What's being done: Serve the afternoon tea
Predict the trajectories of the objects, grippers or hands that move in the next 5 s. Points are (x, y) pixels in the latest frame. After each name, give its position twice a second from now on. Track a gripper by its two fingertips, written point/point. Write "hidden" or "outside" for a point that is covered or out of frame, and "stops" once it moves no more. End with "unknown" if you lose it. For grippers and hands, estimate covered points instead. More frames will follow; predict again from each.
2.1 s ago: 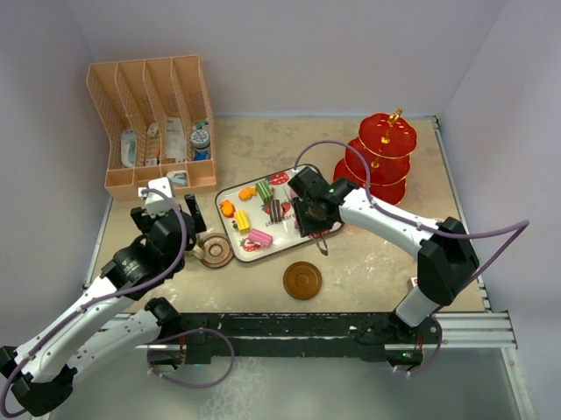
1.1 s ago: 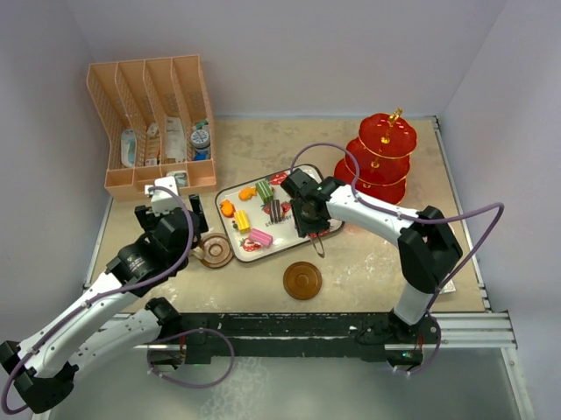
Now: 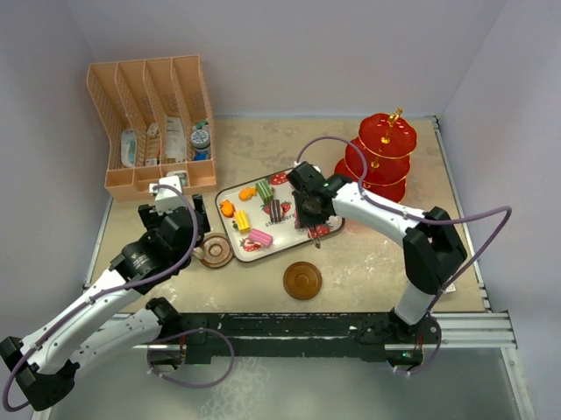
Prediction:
metal tongs: (308, 212) (314, 202) (314, 202) (311, 200) (288, 201) (271, 199) (268, 201) (271, 204) (270, 204) (266, 204) (263, 203)
robot's left gripper: (167, 215)/(198, 209) (168, 215)/(199, 210) (168, 216)/(199, 210) (168, 216)/(199, 210) (188, 210)/(214, 201) (252, 193)/(264, 183) (261, 188)/(263, 185) (260, 190)/(262, 187) (259, 189)/(260, 186) (258, 189)/(259, 186) (253, 187)/(254, 184)
robot's right gripper: (303, 225)/(309, 224) (306, 214)/(312, 214) (307, 217)/(318, 216) (304, 217)/(314, 214) (289, 216)/(298, 212) (265, 220)/(273, 217) (262, 223)/(271, 219) (262, 227)/(277, 220) (264, 228)/(277, 220) (262, 229)/(272, 224) (256, 226)/(266, 222)

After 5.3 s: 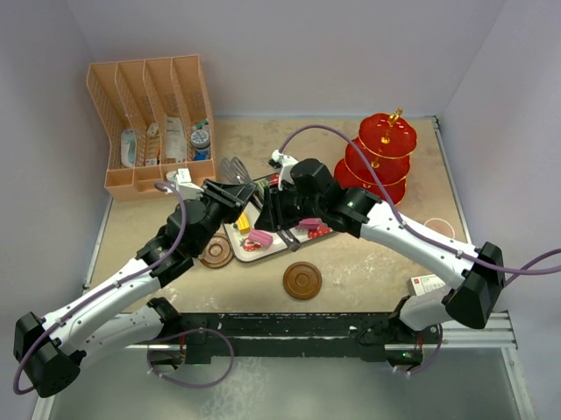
metal tongs: (261, 203) (281, 199) (303, 200) (309, 202) (309, 202) (308, 202) (309, 192) (321, 189) (346, 209) (355, 212) (355, 205)
lilac pink pastry: hidden hidden (295, 184) hidden hidden hidden hidden (306, 166) (336, 181) (347, 184) (348, 177)
robot's left gripper: (253, 189)/(255, 184) (234, 203)/(245, 187) (168, 205)/(195, 193) (160, 217)/(190, 208) stops
robot's right gripper: (256, 225)/(264, 222) (279, 216)/(288, 214) (302, 219)/(313, 215) (306, 211)/(315, 206) (308, 215)/(318, 210) (311, 217)/(319, 212) (311, 214)/(315, 212) (319, 204)/(323, 204) (340, 221)/(345, 222) (348, 224)/(352, 225) (344, 213)/(348, 215)

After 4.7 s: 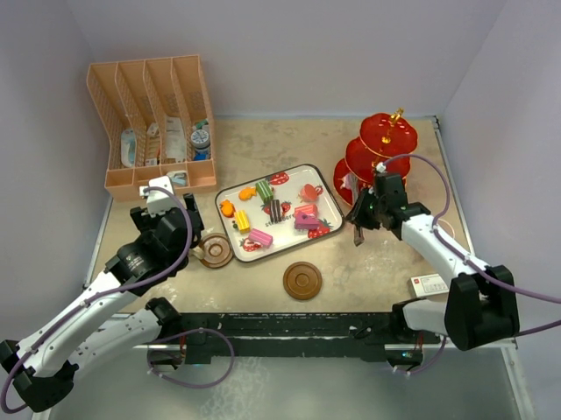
metal tongs: (356, 209) (353, 202) (353, 200) (356, 201) (359, 207) (359, 216) (355, 222) (346, 220) (333, 215) (327, 216) (324, 217)
robot's right gripper: (347, 218)/(351, 220) (344, 209)/(348, 211) (342, 207)/(346, 209) (346, 206)/(353, 209) (347, 214)/(355, 218) (348, 226)/(356, 229) (345, 236)/(352, 238) (332, 237)/(340, 237) (329, 229)/(338, 227) (323, 237)/(333, 234) (322, 234)/(332, 230)

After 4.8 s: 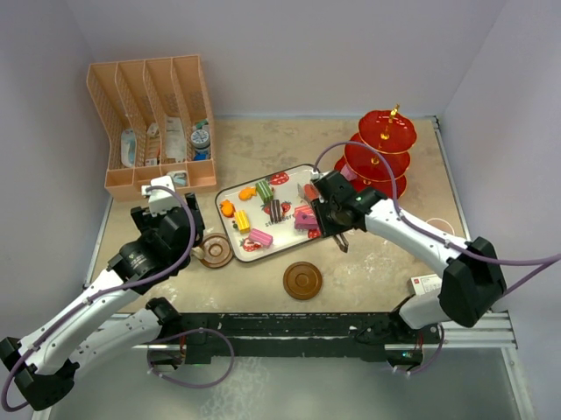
metal tongs: (325, 217) (323, 216) (322, 215) (321, 215) (320, 215) (302, 221) (307, 221) (312, 216) (316, 212) (320, 211) (324, 209)
round peach-coloured pastry: (309, 192) (309, 192) (309, 192) (308, 192) (306, 190) (281, 194) (288, 192) (291, 190) (294, 188) (298, 186) (301, 185)
robot's right gripper: (322, 233)/(333, 230) (321, 232)/(331, 229) (321, 233)/(332, 229) (322, 232)/(333, 228) (323, 233)/(330, 231) (300, 237)/(306, 236) (303, 238)/(308, 238) (304, 234)/(308, 234) (307, 233)/(312, 233) (314, 226)/(321, 227) (317, 224)/(324, 225)

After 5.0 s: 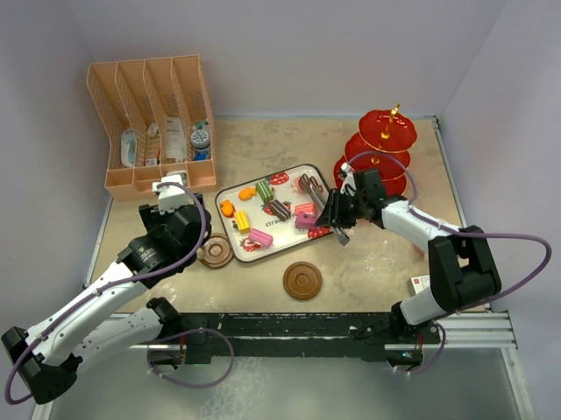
metal tongs: (324, 209) (332, 208) (331, 211) (320, 210) (316, 212) (310, 215) (312, 216) (323, 216) (329, 210) (328, 207) (323, 209)
round peach-coloured pastry: (302, 185) (300, 188) (299, 190) (299, 190) (299, 190) (293, 191) (292, 191) (299, 190) stops
robot's right gripper: (317, 224)/(324, 225) (327, 221)/(333, 222) (327, 219)/(334, 220) (311, 225)/(321, 223) (312, 230)/(322, 227) (311, 232)/(316, 230) (301, 229)/(305, 229) (313, 231)/(317, 232) (320, 225)/(328, 227) stops

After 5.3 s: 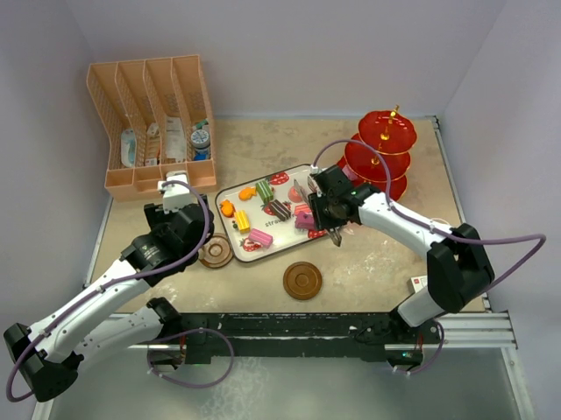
metal tongs: (320, 211) (316, 213) (315, 213) (314, 211) (321, 204) (351, 218) (361, 224) (373, 221) (383, 211) (383, 204) (380, 199)
round peach-coloured pastry: (297, 193) (297, 193) (297, 193) (298, 190) (306, 175) (340, 187) (355, 196) (373, 196) (384, 188) hidden hidden
robot's right gripper: (316, 227)/(327, 225) (313, 229)/(324, 226) (309, 231)/(320, 228) (312, 230)/(320, 228) (313, 217)/(321, 216) (345, 231)/(352, 232) (351, 240)/(358, 243) (363, 233)/(369, 237) (372, 219)/(377, 223) (371, 207)/(375, 211) (366, 202)/(372, 205)

